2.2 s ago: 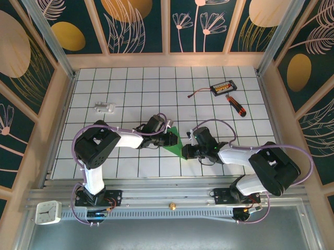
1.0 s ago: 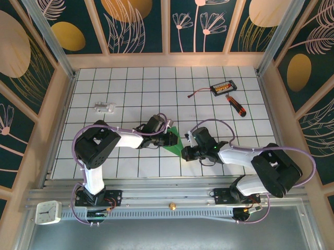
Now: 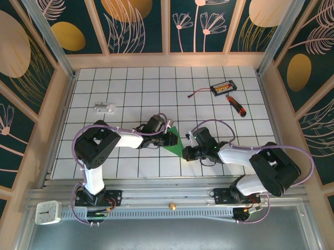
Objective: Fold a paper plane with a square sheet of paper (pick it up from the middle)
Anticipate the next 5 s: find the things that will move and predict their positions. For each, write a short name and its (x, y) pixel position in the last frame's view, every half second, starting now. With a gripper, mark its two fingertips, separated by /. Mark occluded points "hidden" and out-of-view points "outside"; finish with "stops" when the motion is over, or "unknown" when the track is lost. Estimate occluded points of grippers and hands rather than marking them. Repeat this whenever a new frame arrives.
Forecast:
robot's right gripper: (183, 155)/(183, 155) (183, 155)/(184, 155) (185, 157)/(186, 157) (188, 159)/(188, 159) (185, 152)/(185, 152) (179, 152)/(179, 152) (182, 152)/(182, 152) (185, 155)/(185, 155) (184, 153)/(184, 153) (177, 150)/(178, 150) (182, 154)/(182, 154)

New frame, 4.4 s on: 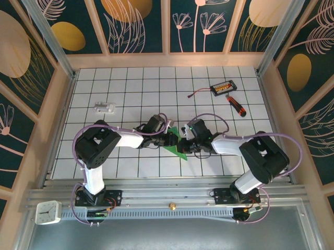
robot's right gripper: (177, 149)/(177, 149) (181, 153)/(181, 153) (185, 157)/(185, 157) (186, 157)/(186, 157) (182, 159)/(182, 159) (184, 162)/(184, 162) (186, 162)/(186, 162) (177, 151)/(177, 151) (180, 156)/(181, 156) (182, 157)/(182, 157) (181, 160)/(181, 160)

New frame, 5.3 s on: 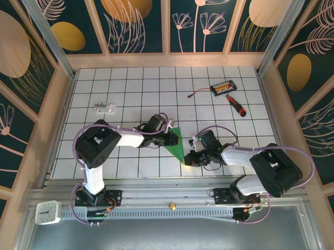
robot's left gripper: (176, 141)/(178, 141) (176, 141)/(178, 141) (176, 141)/(179, 141) (174, 135)/(179, 135) (178, 145)/(179, 145) (179, 148)/(179, 148) (179, 148)/(179, 148) (175, 140)/(175, 140) (175, 144)/(176, 144) (175, 145)/(175, 145) (178, 141)/(179, 141)
robot's right gripper: (184, 163)/(184, 163) (179, 154)/(179, 154) (180, 156)/(180, 156) (180, 156)/(180, 156) (180, 156)/(180, 156) (180, 156)/(180, 156) (180, 156)/(180, 156) (180, 156)/(180, 156) (179, 150)/(179, 150) (177, 152)/(177, 152) (178, 152)/(178, 153)

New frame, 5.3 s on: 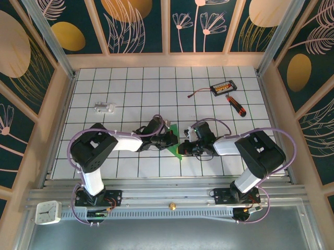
green folded paper: (171, 139) (171, 139) (171, 139) (171, 139) (171, 139) (172, 139) (173, 139) (174, 140) (174, 140) (174, 140) (185, 134)
robot's left gripper: (178, 142)/(178, 142) (172, 141)/(172, 141) (171, 138)/(171, 138) (170, 134)/(170, 134) (165, 126)/(165, 126) (162, 122)/(163, 122) (154, 119)/(155, 118) (163, 133)/(165, 133) (163, 136)/(164, 135) (163, 136)/(164, 135) (159, 128)/(161, 127)
robot's right gripper: (178, 152)/(178, 153) (178, 153)/(178, 153) (178, 153)/(178, 153) (178, 153)/(178, 153) (178, 153)/(178, 153) (178, 153)/(178, 153) (181, 151)/(181, 151) (185, 138)/(189, 139) (179, 138)/(182, 139) (178, 136)/(180, 136) (190, 127)/(190, 127)

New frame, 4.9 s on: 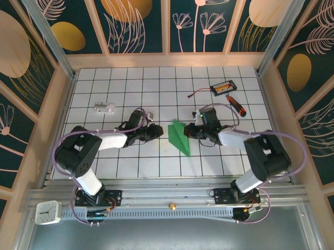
green folded paper: (179, 137) (211, 124) (197, 136) (192, 138) (188, 140) (187, 139) (183, 137) stops
robot's left gripper: (161, 133)/(163, 132) (152, 121)/(155, 120) (145, 124)/(148, 122) (143, 124)/(147, 121) (178, 135)/(179, 134) (183, 135)/(183, 135) (179, 133)/(179, 133) (179, 133)/(180, 133) (179, 133)/(180, 133) (179, 132)/(181, 133) (173, 140)/(178, 144)
robot's right gripper: (183, 132)/(183, 132) (208, 116)/(208, 116) (189, 132)/(189, 132) (171, 136)/(175, 135) (197, 137)/(199, 138) (198, 138)/(200, 138) (194, 137)/(198, 137) (190, 141)/(196, 144) (190, 140)/(192, 142) (190, 139)/(190, 139) (188, 137)/(189, 137)

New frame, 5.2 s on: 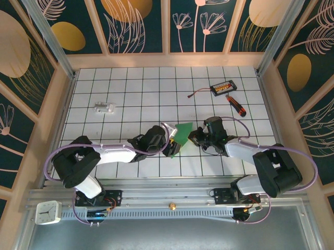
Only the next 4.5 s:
robot's left gripper: (173, 141)/(180, 145) (177, 139)/(185, 146) (177, 140)/(182, 145) (178, 140)/(182, 143) (178, 141)/(182, 144) (179, 141)/(180, 142) (178, 142)/(178, 143) (181, 144)/(181, 144) (183, 145)/(183, 146) (183, 146)/(183, 146)
robot's right gripper: (188, 138)/(188, 138) (187, 137)/(187, 137) (186, 136)/(186, 136) (186, 136)/(186, 136) (186, 136)/(186, 136) (185, 136)/(186, 136) (188, 131)/(191, 133) (193, 129)/(197, 131) stops

